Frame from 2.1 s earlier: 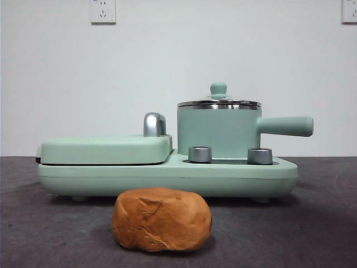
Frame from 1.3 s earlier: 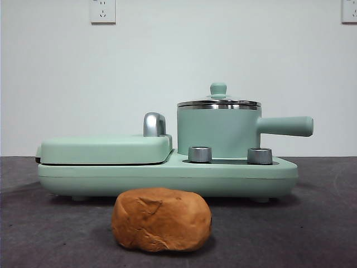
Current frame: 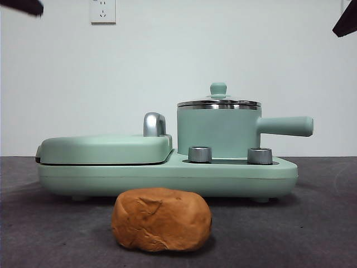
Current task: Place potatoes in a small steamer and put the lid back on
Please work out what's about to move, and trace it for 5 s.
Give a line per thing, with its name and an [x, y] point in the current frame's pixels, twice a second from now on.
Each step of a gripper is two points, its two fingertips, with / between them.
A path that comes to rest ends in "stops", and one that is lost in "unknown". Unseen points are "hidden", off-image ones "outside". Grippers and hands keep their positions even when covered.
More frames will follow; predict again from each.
glass lid with green knob: [219, 99] [219, 99] [219, 99] [219, 99] [219, 99] [219, 99] [219, 99] [218, 98] [208, 82] [177, 36] [125, 25]
left gripper: [40, 13]/[43, 8] [51, 13]/[61, 0] [116, 25]/[133, 12] [169, 51]/[190, 43] [203, 68]/[223, 63] [212, 83]/[232, 79] [214, 93]/[232, 89] [222, 92]/[230, 90] [211, 75]/[219, 73] [177, 22]/[185, 20] [129, 7]/[136, 4]
right gripper: [334, 31]/[339, 36] [328, 30]/[345, 37] [324, 25]/[342, 33] [325, 26]/[343, 33] [326, 27]/[345, 33] [326, 27]/[345, 33] [326, 27]/[345, 33] [326, 27]/[345, 33] [326, 27]/[345, 33] [325, 26]/[344, 33] [293, 45]/[309, 57]

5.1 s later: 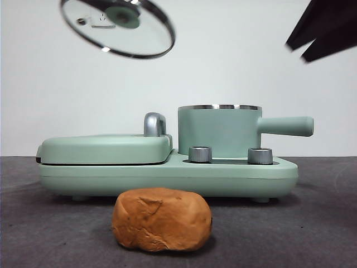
brown potato: [162, 220] [162, 220] [162, 220] [164, 186] [195, 85] [231, 19] [222, 73] hidden hidden hidden hidden
glass lid with green knob: [118, 25] [75, 30] [63, 26] [60, 23] [60, 23] [60, 22] [62, 20] [63, 19] [63, 19] [64, 21] [89, 32]
left gripper: [123, 6]/[130, 3] [82, 11]/[89, 8] [69, 7]/[76, 4] [66, 4]/[73, 2] [66, 4]/[73, 2] [67, 3]/[74, 1] [68, 2]/[76, 0] [69, 1]/[77, 0] [70, 1]/[77, 0] [71, 3]/[79, 1] [95, 14]/[103, 11]
right gripper: [288, 47]/[305, 60] [223, 106]/[241, 113] [182, 175]/[207, 171] [168, 187]/[198, 179] [202, 86]/[231, 87] [232, 15]/[259, 24] [221, 73]/[244, 74] [219, 117]/[239, 117] [220, 89]/[244, 92] [246, 48]/[277, 54] [272, 36]/[307, 44]

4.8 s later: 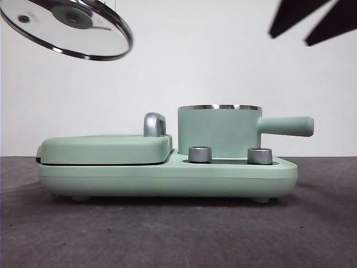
glass lid with green knob: [66, 24] [129, 46] [190, 72] [214, 81] [217, 96] [216, 97] [218, 97] stops
left gripper: [73, 5]/[80, 2] [133, 29]/[141, 26] [194, 62]/[202, 60] [218, 74]/[226, 71] [221, 91]/[229, 88] [219, 92]/[227, 89] [222, 93]/[230, 90] [225, 95]/[233, 92] [221, 95]/[232, 93] [207, 85]/[225, 82] [175, 55]/[193, 48]

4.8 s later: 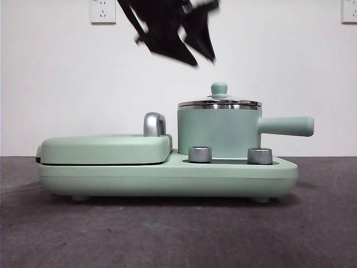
left gripper: [197, 65]/[214, 61] [148, 42]/[167, 31] [99, 34]/[119, 19] [71, 45]/[85, 33] [74, 44]/[78, 39] outside outside outside outside outside outside
right gripper: outside outside [239, 54]/[275, 69] [221, 44]/[246, 56] [229, 42]/[234, 46] [226, 35]/[231, 39] [225, 33]/[230, 36] [225, 32]/[230, 35] [283, 45]/[288, 49] outside outside

